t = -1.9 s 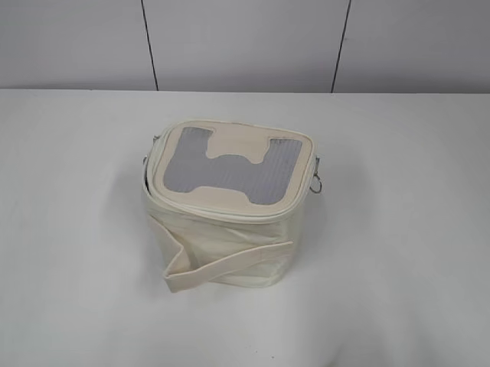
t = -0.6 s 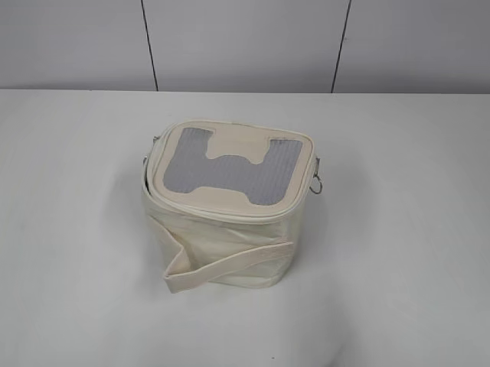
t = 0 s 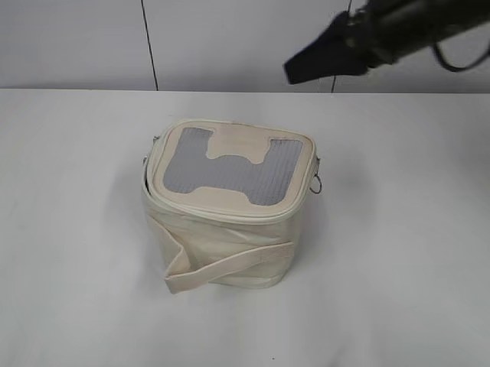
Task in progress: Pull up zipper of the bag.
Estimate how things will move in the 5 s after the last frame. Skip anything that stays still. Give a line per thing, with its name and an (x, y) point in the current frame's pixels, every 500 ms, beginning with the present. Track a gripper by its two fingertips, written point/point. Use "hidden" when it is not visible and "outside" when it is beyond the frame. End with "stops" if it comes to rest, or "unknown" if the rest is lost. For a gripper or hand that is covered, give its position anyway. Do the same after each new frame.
cream fabric bag: (228, 201) (228, 201) (228, 201) (228, 201) (228, 201) (228, 201) (228, 201) (228, 201) (226, 202) (219, 206) (209, 203)
metal ring zipper pull: (155, 139) (156, 139) (158, 137) (160, 136) (162, 135) (162, 135) (163, 135) (162, 136) (146, 140) (129, 155) (128, 132)
metal ring zipper pull: (316, 179) (316, 179) (315, 179) (315, 178) (314, 178) (314, 178) (314, 178) (313, 179) (311, 178) (305, 178) (296, 181)
robot's left gripper: outside outside (37, 126)/(56, 136) (113, 106)/(121, 125) (148, 115)/(153, 138) (150, 119)/(154, 143) (157, 128)/(162, 150) (167, 137)/(169, 143) (136, 148)/(136, 148) (112, 171)/(112, 171) (112, 136)/(112, 136)
robot's right gripper: (280, 71)/(293, 66) (206, 104)/(218, 100) (196, 139)/(198, 138) (196, 138)/(198, 138) (195, 138)/(197, 137) (195, 138)/(197, 137) (195, 138)/(197, 138) (195, 138)/(197, 138) (195, 138)/(197, 137) (186, 140)/(188, 140) (184, 137)/(186, 137)

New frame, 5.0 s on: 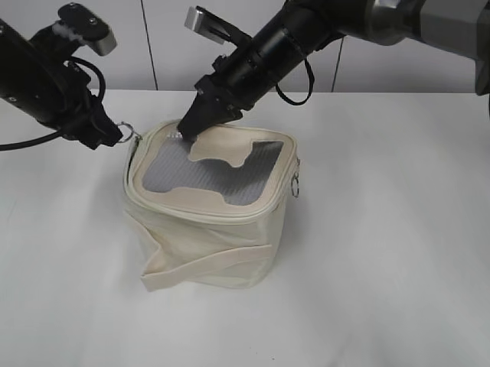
cream fabric bag: (209, 203) (211, 203) (211, 203) (211, 203) (212, 203) (213, 203) (214, 203) (212, 207) (209, 212) stops
metal ring zipper pull: (126, 132) (141, 134) (144, 135) (145, 134) (150, 133) (154, 134) (146, 139) (130, 143) (120, 159) (123, 196) (117, 206)
robot's left gripper: (112, 136)/(112, 136) (86, 132)/(101, 152) (114, 88)/(122, 115) (135, 110)/(137, 135) (146, 119)/(145, 144) (157, 125)/(156, 146) (143, 140)/(143, 141) (116, 152)/(116, 152) (108, 172)/(108, 173) (116, 220)/(117, 223) (110, 235)/(111, 237)
robot's right gripper: (184, 137)/(186, 137) (187, 137)/(189, 137) (187, 137)/(189, 137) (187, 137)/(189, 137) (188, 137)/(189, 137) (190, 138)/(192, 138) (191, 138)/(192, 138) (186, 140)/(187, 140) (180, 142)/(182, 142) (181, 146)/(183, 146) (182, 146)/(184, 146)

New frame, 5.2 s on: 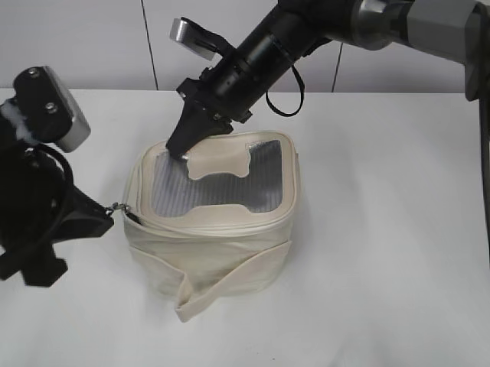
cream fabric bag: (211, 216) (205, 205) stops
metal ring zipper pull: (115, 209) (108, 187) (108, 182) (108, 183) (110, 179) (105, 191) (139, 214) (198, 248) (194, 246) (189, 245) (189, 245)
robot's left gripper: (103, 227)/(104, 230) (99, 272)/(99, 272) (73, 171)/(91, 210) (96, 174)/(112, 207) (107, 185)/(107, 186) (87, 199)/(87, 199) (128, 235)/(128, 235) (198, 267)/(198, 267) (99, 201)/(113, 220) (162, 79)/(171, 91) (243, 103)/(248, 121)
robot's right gripper: (181, 145)/(183, 145) (189, 133)/(191, 133) (189, 133)/(191, 133) (189, 133)/(191, 133) (190, 133)/(192, 133) (191, 134)/(192, 134) (189, 135)/(191, 135) (190, 136)/(191, 136) (245, 88)/(259, 91) (326, 152)/(342, 152) (324, 180)/(339, 179)

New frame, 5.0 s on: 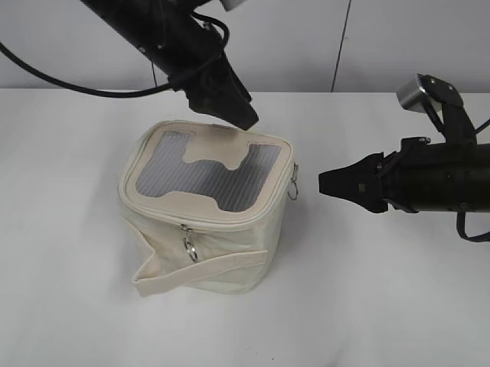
cream fabric bag: (204, 204) (204, 204) (213, 201) (223, 196) (223, 196) (223, 196) (223, 196) (224, 197) (224, 197) (223, 196) (221, 194)
metal ring zipper pull: (189, 245) (189, 245) (211, 234) (234, 225) (234, 225) (234, 224) (234, 224) (235, 225) (236, 226) (230, 227) (222, 227)
metal ring zipper pull: (293, 185) (293, 186) (289, 193) hidden hidden hidden hidden (312, 176) (292, 218) (266, 234) (244, 233)
robot's left gripper: (247, 106)/(252, 124) (264, 130)/(269, 148) (267, 135)/(268, 137) (268, 127)/(269, 129) (268, 127)/(269, 129) (268, 127)/(269, 128) (268, 126)/(269, 128) (268, 126)/(269, 128) (270, 127)/(271, 128) (269, 127)/(270, 129) (257, 103)/(269, 111)
robot's right gripper: (324, 180)/(339, 179) (316, 187)/(330, 185) (314, 201)/(328, 198) (312, 175)/(326, 171) (300, 185)/(313, 180) (292, 176)/(305, 170) (296, 169)/(297, 169) (317, 189)/(317, 189) (316, 237)/(316, 237) (204, 245)/(204, 245) (238, 270)/(262, 255)

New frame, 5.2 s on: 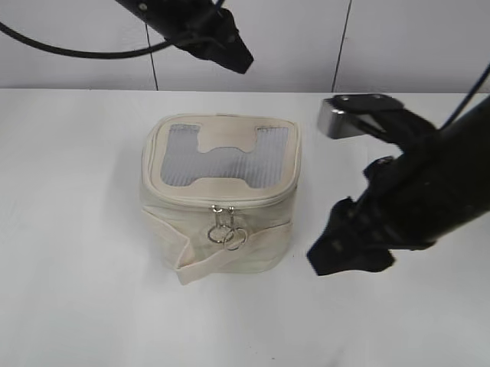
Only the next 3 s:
robot's left gripper: (237, 60)/(247, 64) outside outside stops
robot's right gripper: (319, 265)/(345, 251) outside outside stops

